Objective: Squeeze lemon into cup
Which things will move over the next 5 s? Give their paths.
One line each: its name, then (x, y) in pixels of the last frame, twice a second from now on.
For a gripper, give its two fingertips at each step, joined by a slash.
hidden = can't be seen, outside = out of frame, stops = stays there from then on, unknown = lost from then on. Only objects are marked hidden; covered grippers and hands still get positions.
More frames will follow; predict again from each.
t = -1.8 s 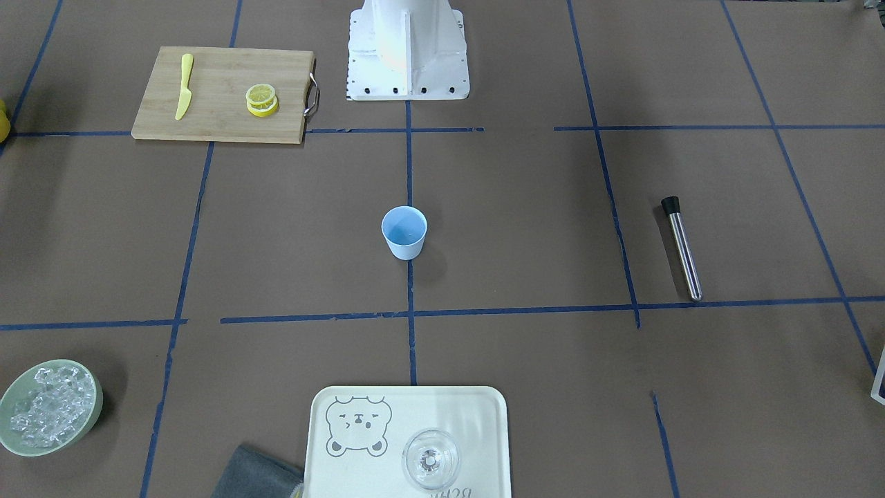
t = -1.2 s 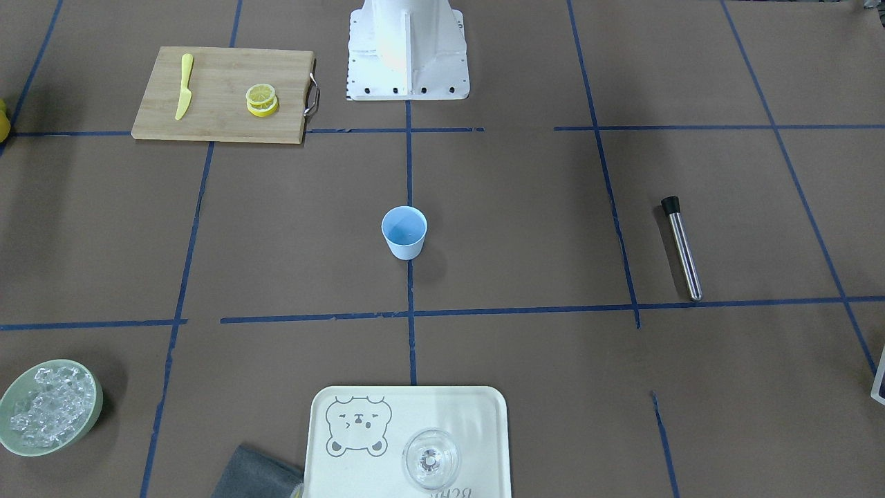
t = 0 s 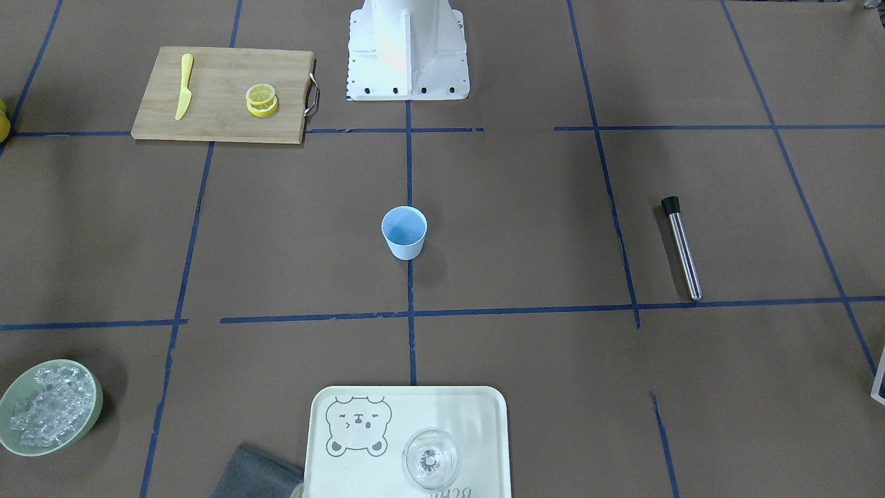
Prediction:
robot's right gripper: (9, 166)/outside (173, 146)/(116, 156) (256, 122)/(208, 125) (283, 101)/(238, 104) (280, 103)/(236, 105) (281, 104)/(238, 106) (281, 103)/(240, 105) (282, 101)/(243, 104) stops

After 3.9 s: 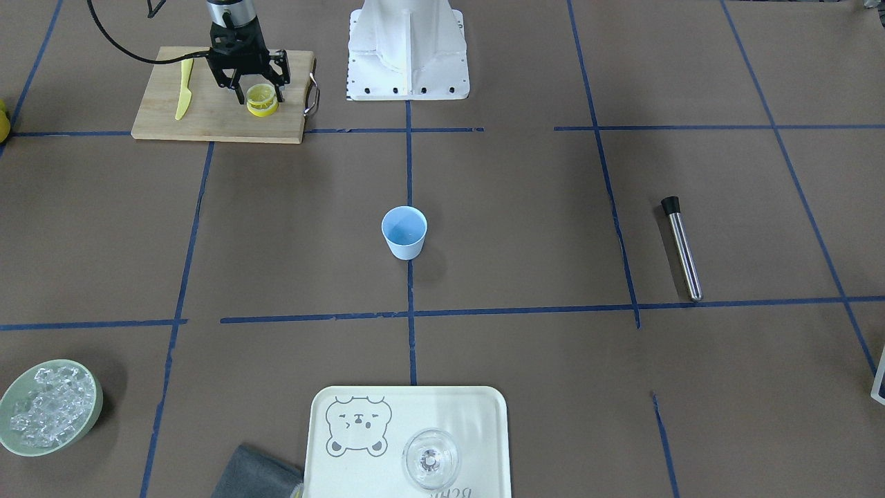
lemon slice: (260, 94) (260, 93) (260, 92) (260, 91) (262, 93) (264, 95) (299, 103) (344, 139) (388, 192) (398, 208) (402, 225)
lemon slice: (261, 98) (261, 98) (261, 98) (261, 98) (265, 106) (270, 114) (305, 125) (348, 163) (389, 216) (398, 228) hidden
lemon slice: (261, 102) (261, 102) (261, 102) (261, 102) (206, 102) (148, 101) (124, 117) (120, 126) stops
robot's right gripper: (280, 102)/(245, 105) (280, 103)/(246, 105) (277, 105)/(248, 107) (279, 102)/(250, 104) (279, 96)/(251, 99) (267, 105)/(263, 105) (307, 110)/(302, 110) (351, 145)/(345, 145) (391, 201)/(385, 201) (404, 219)/(397, 218) (426, 217)/(388, 217)

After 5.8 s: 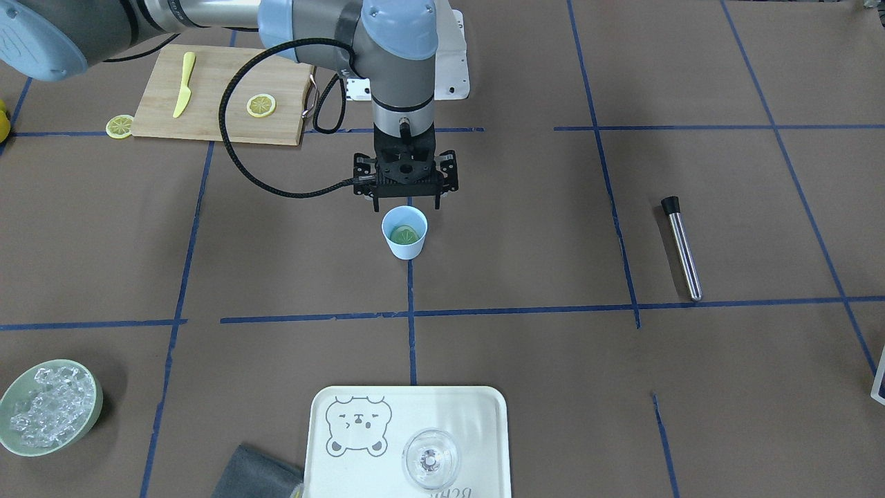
robot's left gripper: outside outside outside outside/(856, 209) (802, 254)/(746, 229) (749, 268)/(714, 262) (719, 279)/(686, 275) (707, 286)/(675, 282) (704, 286)/(674, 283) (694, 286)/(680, 284) (684, 282)/(668, 278)
robot's right gripper: (435, 207)/(380, 210) (370, 228)/(309, 237) (194, 271)/(122, 288) outside outside outside stops

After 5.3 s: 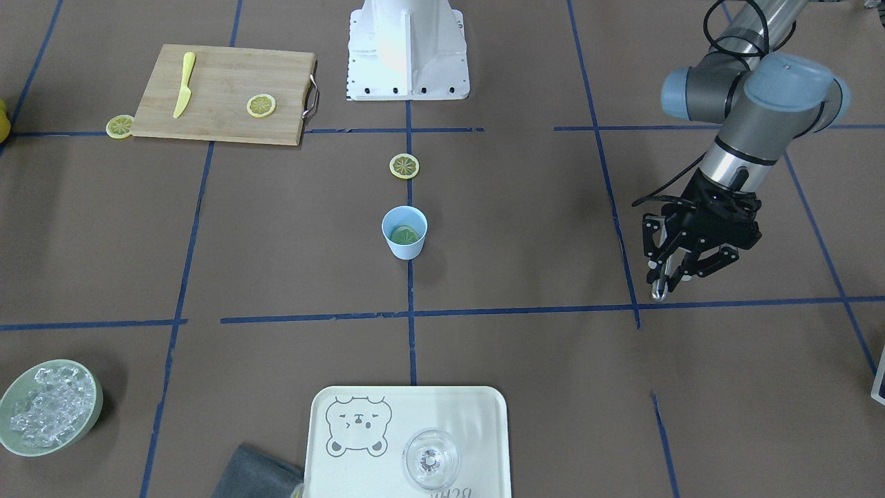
steel muddler with black tip: (661, 255) (589, 248) (514, 223) (464, 212) (414, 201) (402, 203) (399, 207) (396, 207) (393, 197) (390, 187) (413, 201)
robot's left gripper: (667, 289)/(651, 282) (600, 276)/(582, 263) (510, 226)/(494, 210) (436, 191)/(424, 175) (394, 185)/(385, 170) (374, 183)/(365, 169) (379, 197)/(370, 184) (381, 205)/(371, 193) (372, 193)/(362, 180) (377, 174)/(366, 159) (411, 216)/(396, 201)

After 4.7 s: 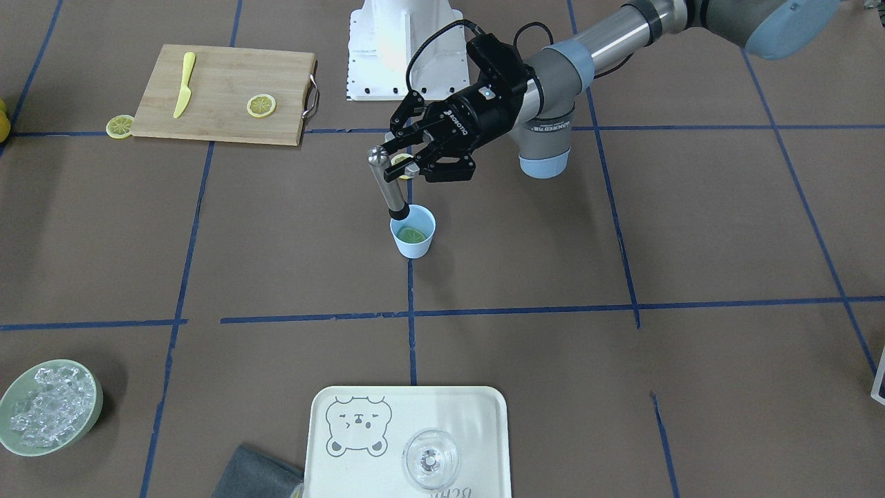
steel muddler with black tip: (389, 183) (432, 215) (475, 248) (550, 260) (646, 251) (660, 247) (675, 244) stops
robot's left gripper: (389, 182)/(376, 166) (436, 246)/(419, 233) (509, 285)/(492, 276) (607, 284)/(589, 278) (673, 270)/(656, 266) (687, 265)/(671, 265) (692, 279)/(676, 279) (701, 280)/(672, 280) (748, 280)/(693, 271) outside/(869, 240) outside

